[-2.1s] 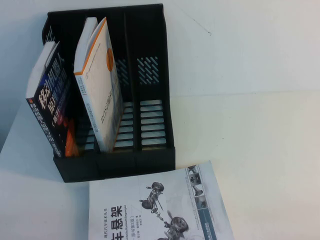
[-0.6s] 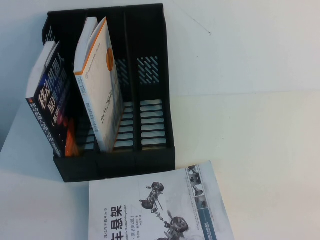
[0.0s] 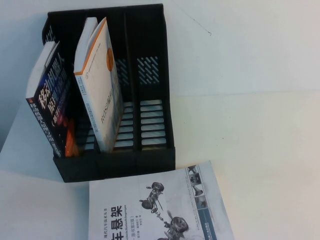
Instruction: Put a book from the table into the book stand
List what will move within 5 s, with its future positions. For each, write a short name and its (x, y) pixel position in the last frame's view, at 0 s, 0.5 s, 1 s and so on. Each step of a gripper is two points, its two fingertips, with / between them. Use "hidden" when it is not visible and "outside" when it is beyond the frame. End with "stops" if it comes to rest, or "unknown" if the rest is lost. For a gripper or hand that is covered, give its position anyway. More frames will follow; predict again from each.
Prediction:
white book with car chassis cover: (156, 216) (156, 216) (156, 216) (152, 216) (134, 216) stops
robot's left gripper: outside (41, 229)/(41, 229) (80, 224)/(80, 224) (86, 217)/(86, 217) (86, 205)/(97, 199) (56, 190)/(71, 181) (58, 214)/(72, 202) (55, 219)/(69, 207) (59, 227)/(72, 214) (62, 227)/(75, 214) (74, 233)/(84, 218)
robot's right gripper: outside (298, 194)/(298, 194) (240, 205)/(240, 205) (231, 221)/(231, 221) (207, 219)/(207, 219) (240, 208)/(240, 208) (276, 173)/(277, 173) (266, 218)/(266, 218) (224, 208)/(224, 208) (213, 219)/(213, 219) (210, 219)/(210, 219)

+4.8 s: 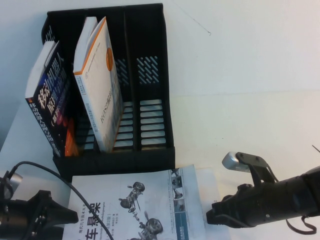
white book with car chassis cover: (134, 217) (137, 215) (137, 214) (130, 203) (107, 185) (106, 137) (105, 86) (100, 62) (98, 49) (113, 49) (128, 50)
robot's left gripper: (68, 233)/(80, 219) (77, 235)/(87, 220) (82, 228)/(85, 224) (78, 202)/(80, 199) (66, 171)/(69, 169) (65, 104)/(68, 102) (82, 19)/(86, 16) outside outside outside outside
robot's right gripper: (212, 219)/(212, 219) (209, 218)/(209, 218) (209, 219)/(209, 219) (209, 222)/(209, 222) (216, 217)/(216, 217) (219, 209)/(219, 209) (223, 208)/(223, 208) (229, 205)/(229, 205) (230, 205)/(230, 205) (229, 207)/(229, 207) (229, 208)/(229, 208)

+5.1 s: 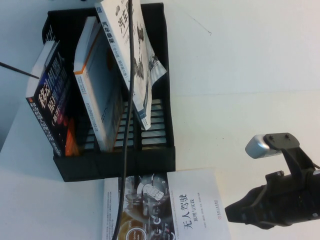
white book with car chassis cover: (131, 50) (139, 42) (143, 20) (164, 9) (189, 1) (151, 2) (125, 9) (129, 16) (121, 29) (141, 7) (91, 20)
robot's right gripper: (229, 208)/(229, 208) (229, 208)/(229, 208) (229, 208)/(229, 208) (229, 209)/(229, 209) (229, 209)/(229, 209) (228, 211)/(229, 210) (228, 210)/(228, 210) (228, 209)/(228, 209) (223, 209)/(223, 209) (220, 207)/(221, 207) (219, 209)/(219, 209)

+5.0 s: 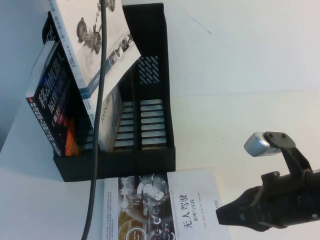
white book with car chassis cover: (91, 20) (103, 14) (114, 7) (117, 30) (121, 44) (128, 44) (135, 46) (140, 73) (154, 80) stops
robot's right gripper: (219, 209)/(219, 209) (219, 209)/(219, 209) (220, 207)/(220, 207) (220, 208)/(220, 208) (220, 206)/(220, 206) (221, 203)/(221, 203) (221, 203)/(221, 203) (220, 205)/(220, 205) (226, 189)/(226, 189) (301, 143)/(301, 143) outside

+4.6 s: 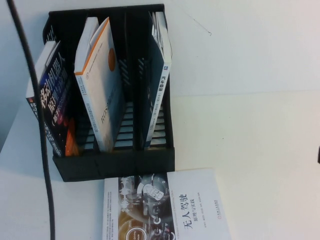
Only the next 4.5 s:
robot's left gripper: outside outside (19, 143)/(19, 143) (19, 144)/(19, 144) outside outside outside stops
robot's right gripper: (315, 145)/(315, 145) outside (319, 231)/(319, 231) (319, 237)/(319, 237) outside outside outside outside outside outside

